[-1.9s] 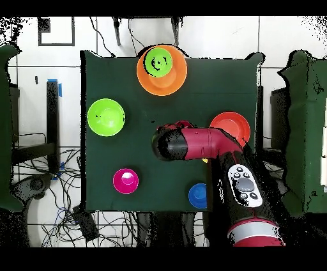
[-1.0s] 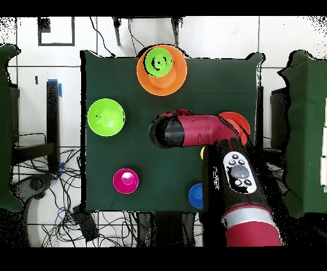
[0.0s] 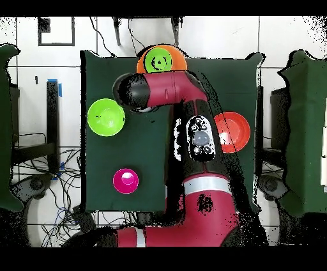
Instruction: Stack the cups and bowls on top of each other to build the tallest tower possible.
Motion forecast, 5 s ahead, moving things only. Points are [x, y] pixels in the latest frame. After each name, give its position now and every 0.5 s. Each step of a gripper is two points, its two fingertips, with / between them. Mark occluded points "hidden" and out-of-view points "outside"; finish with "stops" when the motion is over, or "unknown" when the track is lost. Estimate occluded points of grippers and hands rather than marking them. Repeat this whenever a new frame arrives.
gripper: [149, 92]/[149, 92] [147, 71]/[147, 71] [150, 61]/[150, 61] [151, 59]/[151, 59] [152, 61]/[152, 61] [152, 65]/[152, 65] [152, 65]/[152, 65] [146, 66]/[157, 65] [146, 64]/[157, 64] [146, 64]/[157, 64] [144, 66]/[155, 66]

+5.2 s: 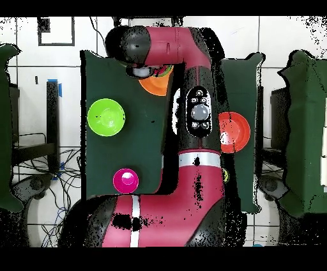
gripper: [143, 65]/[154, 65] [136, 69]/[148, 69] [124, 90]/[135, 88] [119, 109]/[129, 107] [128, 114]/[138, 112] [131, 119]/[140, 117] [128, 122]/[138, 121] [126, 120]/[136, 120] [122, 118]/[132, 117] [119, 120]/[129, 119] [117, 120]/[127, 119]

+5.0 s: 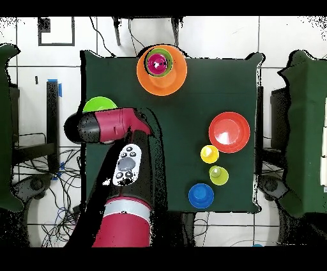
green bowl: [101, 115] [101, 115] [101, 115] [104, 112] [101, 111] [97, 110] [93, 108] [95, 103] [104, 98] [113, 86] [124, 75]
gripper: [117, 120]/[127, 119] [117, 116]/[127, 115] [119, 116]/[129, 116] [117, 118]/[127, 118] [115, 115]/[122, 115] [115, 112]/[115, 112] [109, 112]/[109, 112] [116, 111]/[116, 111] [127, 103]/[127, 103] [135, 91]/[135, 91] [149, 75]/[149, 75]

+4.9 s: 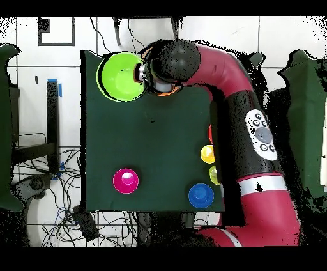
green bowl: [122, 77] [133, 68] [144, 56] [155, 57] [165, 60] [160, 57] [153, 56] [152, 55] [151, 55] [150, 56] [152, 54]
gripper: [145, 78]/[145, 78] [157, 66]/[157, 66] [165, 53]/[165, 53] [174, 53]/[174, 53] [184, 56]/[184, 56] [182, 52]/[182, 52] [172, 51]/[172, 51] [171, 50]/[171, 50] stops

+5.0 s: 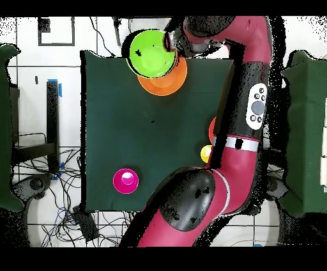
green bowl: [152, 54] [158, 52] [158, 52] [158, 52] [160, 52] [164, 53] [178, 66] [204, 89] stops
gripper: [171, 48]/[171, 48] [176, 46]/[176, 46] [176, 45]/[176, 45] [177, 46]/[177, 46] [177, 46]/[177, 46] [182, 46]/[182, 46] [180, 47]/[191, 46] [180, 47]/[191, 46] [179, 48]/[190, 47] [180, 48]/[191, 47] [193, 55]/[204, 53]

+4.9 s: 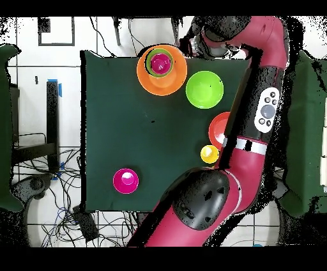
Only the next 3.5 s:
gripper: [193, 55]/[204, 53] [203, 58]/[213, 54] [200, 57]/[209, 54] [195, 64]/[204, 60] [193, 63]/[202, 59] [199, 50]/[209, 47] [203, 39]/[214, 40] [208, 43]/[218, 48]

